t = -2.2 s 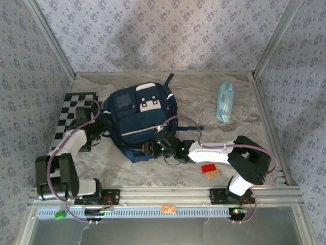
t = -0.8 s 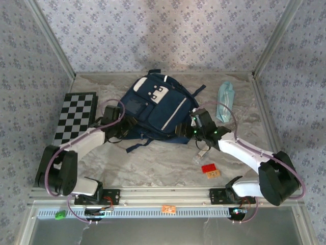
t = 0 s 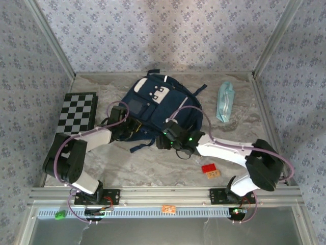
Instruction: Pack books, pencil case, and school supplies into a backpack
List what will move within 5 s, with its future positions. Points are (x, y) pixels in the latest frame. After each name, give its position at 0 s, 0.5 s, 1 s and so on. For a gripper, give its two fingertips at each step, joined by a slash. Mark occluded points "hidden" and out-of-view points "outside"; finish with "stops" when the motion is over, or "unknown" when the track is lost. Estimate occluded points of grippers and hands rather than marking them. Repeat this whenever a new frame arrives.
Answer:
left gripper: (140, 122)/(142, 125) (143, 121)/(144, 124) (144, 122)/(145, 124) (144, 123)/(146, 125) (144, 123)/(146, 125) (142, 119)/(144, 121) (139, 112)/(141, 114) (139, 113)/(136, 119) (147, 123)/(142, 136) (151, 129)/(149, 138) (145, 125)/(145, 130)
right gripper: (156, 138)/(157, 141) (144, 135)/(145, 138) (147, 136)/(148, 139) (147, 134)/(148, 138) (145, 133)/(146, 136) (149, 135)/(150, 138) (156, 139)/(157, 142) (157, 141)/(158, 144) (153, 142)/(154, 145) (153, 142)/(154, 145) (156, 142)/(157, 145)

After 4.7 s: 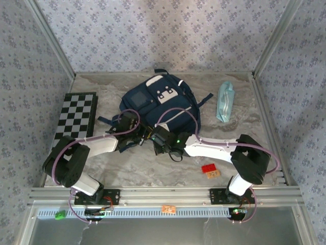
navy blue backpack: (161, 108) (157, 108) (155, 108) (154, 108) (154, 108) (154, 108) (153, 109) (152, 110) stops
left gripper: (151, 130)/(150, 136) (141, 123)/(141, 126) (138, 123)/(139, 125) (140, 127)/(141, 130) (140, 129)/(140, 133) (136, 128)/(137, 131) (132, 127)/(134, 129) (128, 122)/(129, 125) (124, 116)/(124, 120) (134, 127)/(133, 135) (140, 133)/(137, 143)
right gripper: (153, 142)/(154, 145) (158, 142)/(159, 145) (156, 143)/(157, 146) (149, 142)/(150, 145) (149, 139)/(150, 143) (154, 140)/(155, 143) (158, 141)/(159, 144) (152, 141)/(153, 144) (143, 141)/(144, 144) stops

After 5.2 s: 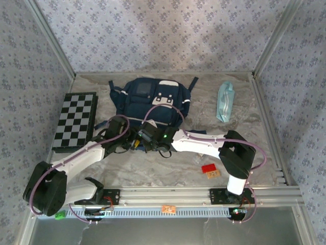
left gripper: (141, 134)/(138, 144) (143, 136)/(141, 143) (143, 136)/(142, 140) (134, 131)/(134, 134) (121, 126)/(122, 128) (124, 122)/(120, 131) (136, 131)/(132, 139) (137, 132)/(136, 134) (129, 131)/(130, 134) (128, 132)/(129, 134) (132, 133)/(132, 136)
right gripper: (143, 141)/(144, 144) (144, 141)/(145, 144) (144, 141)/(145, 144) (148, 141)/(149, 144) (153, 138)/(154, 141) (149, 139)/(150, 142) (148, 139)/(149, 142) (150, 138)/(151, 142) (156, 136)/(157, 139) (156, 131)/(157, 134) (150, 124)/(151, 127)

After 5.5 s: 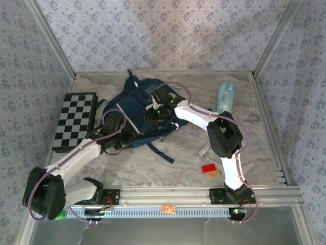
navy blue backpack: (144, 112) (144, 112) (151, 110) (153, 111) (153, 111) (152, 111) (152, 111) (152, 111) (151, 111) stops
left gripper: (135, 135)/(135, 138) (135, 140)/(135, 143) (129, 128)/(130, 131) (140, 121)/(140, 126) (155, 125)/(154, 132) (158, 125)/(157, 132) (158, 125)/(157, 130) (155, 124)/(154, 128) (152, 123)/(151, 126) (149, 122)/(148, 125) (158, 124)/(158, 128)
right gripper: (145, 117)/(146, 120) (148, 116)/(149, 119) (150, 110)/(150, 113) (149, 107)/(150, 110) (150, 105)/(150, 108) (150, 104)/(151, 107) (150, 102)/(150, 106) (149, 102)/(150, 105) (149, 102)/(149, 105) (149, 102)/(149, 105) (146, 99)/(146, 102)

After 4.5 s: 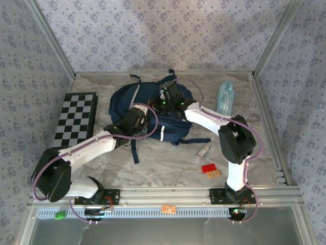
navy blue backpack: (151, 111) (150, 109) (150, 108) (150, 107) (149, 107) (148, 107) (147, 106) (145, 103) (144, 105) stops
left gripper: (148, 121)/(148, 125) (157, 124)/(157, 127) (163, 124)/(163, 127) (164, 119)/(163, 123) (164, 117)/(163, 121) (158, 119)/(157, 122) (152, 121)/(151, 125) (145, 122)/(144, 125) (154, 125)/(153, 128) (162, 127)/(161, 130) (161, 127)/(159, 130)
right gripper: (149, 102)/(149, 105) (146, 99)/(146, 102) (148, 98)/(149, 103) (158, 99)/(161, 109) (163, 99)/(168, 111) (167, 102)/(170, 112) (163, 119)/(165, 125) (169, 116)/(171, 120) (174, 109)/(175, 112) (171, 109)/(173, 113) (164, 117)/(165, 120)

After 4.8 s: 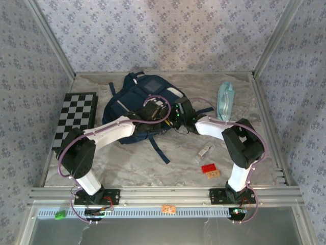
navy blue backpack: (144, 107) (144, 107) (147, 106) (150, 105) (151, 105) (152, 104) (150, 103) (148, 102) (147, 102) stops
left gripper: (161, 127)/(160, 130) (159, 127)/(158, 130) (154, 125)/(153, 128) (149, 124)/(148, 127) (147, 123)/(145, 127) (146, 123)/(145, 127) (148, 123)/(147, 127) (150, 123)/(149, 127) (152, 123)/(151, 127) (150, 123)/(149, 127) (153, 121)/(152, 125)
right gripper: (165, 117)/(166, 121) (164, 115)/(165, 118) (165, 112)/(165, 115) (166, 108)/(164, 112) (166, 107)/(164, 111) (165, 107)/(164, 111) (166, 103)/(165, 107) (167, 100)/(166, 104) (166, 99)/(165, 103) (158, 109)/(158, 114) (154, 119)/(155, 124)

